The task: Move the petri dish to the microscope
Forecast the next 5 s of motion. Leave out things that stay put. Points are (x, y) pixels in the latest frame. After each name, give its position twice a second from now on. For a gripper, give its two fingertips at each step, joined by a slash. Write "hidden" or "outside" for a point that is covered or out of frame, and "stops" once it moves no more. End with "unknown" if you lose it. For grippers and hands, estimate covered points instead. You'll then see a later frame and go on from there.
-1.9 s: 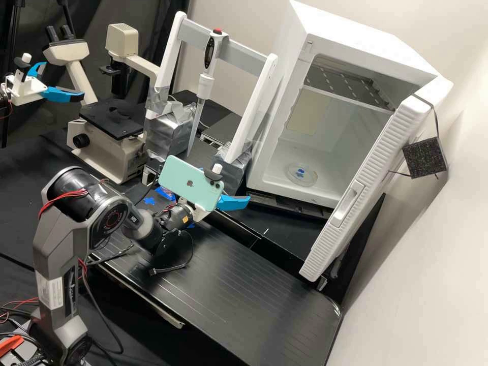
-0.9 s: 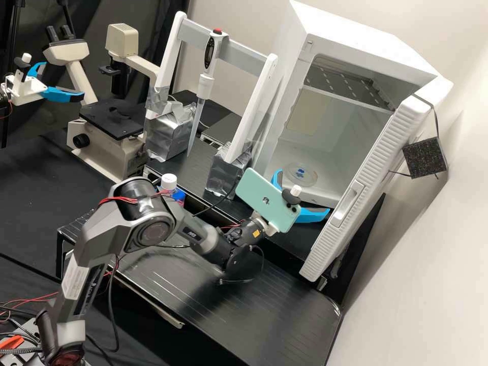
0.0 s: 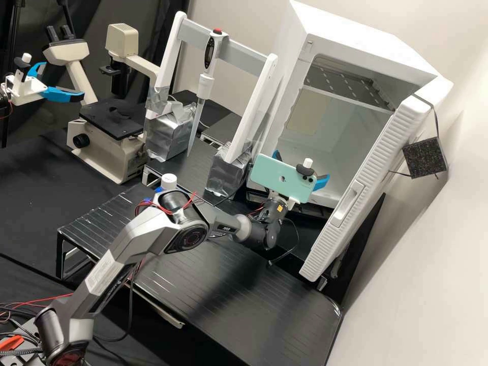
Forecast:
clear petri dish: (301, 174) (301, 174) hidden hidden hidden hidden hidden (304, 178) (289, 189) (255, 201) (203, 181)
robot's right gripper: (330, 178)/(276, 152) (328, 183)/(276, 159) (330, 183)/(278, 160) (322, 176)/(288, 162) (324, 176)/(289, 162) (324, 176)/(289, 162) (326, 179)/(291, 164) (328, 181)/(292, 166) (312, 194)/(276, 176) (278, 206)/(238, 188) (232, 186)/(189, 173)

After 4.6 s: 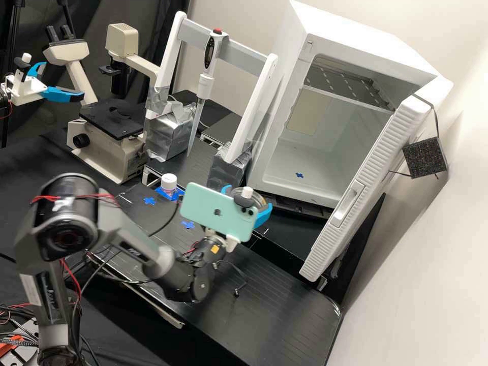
clear petri dish: (248, 203) (192, 175) (133, 132) (119, 118) (111, 109) hidden hidden hidden (115, 109) stops
robot's right gripper: (270, 206)/(230, 188) (216, 174)/(172, 164) (159, 127)/(108, 127) (134, 103)/(84, 104) (138, 98)/(91, 99) (134, 96)/(89, 95) (130, 102)/(89, 102) (130, 100)/(90, 99) (127, 100)/(88, 101) (130, 98)/(93, 99) (132, 98)/(95, 99)

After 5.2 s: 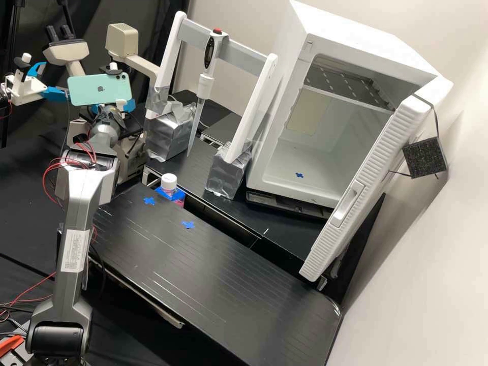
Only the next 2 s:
robot's right gripper: (142, 99)/(86, 101) (142, 100)/(86, 103) (140, 105)/(82, 105) (139, 93)/(70, 89) (189, 135)/(121, 112)

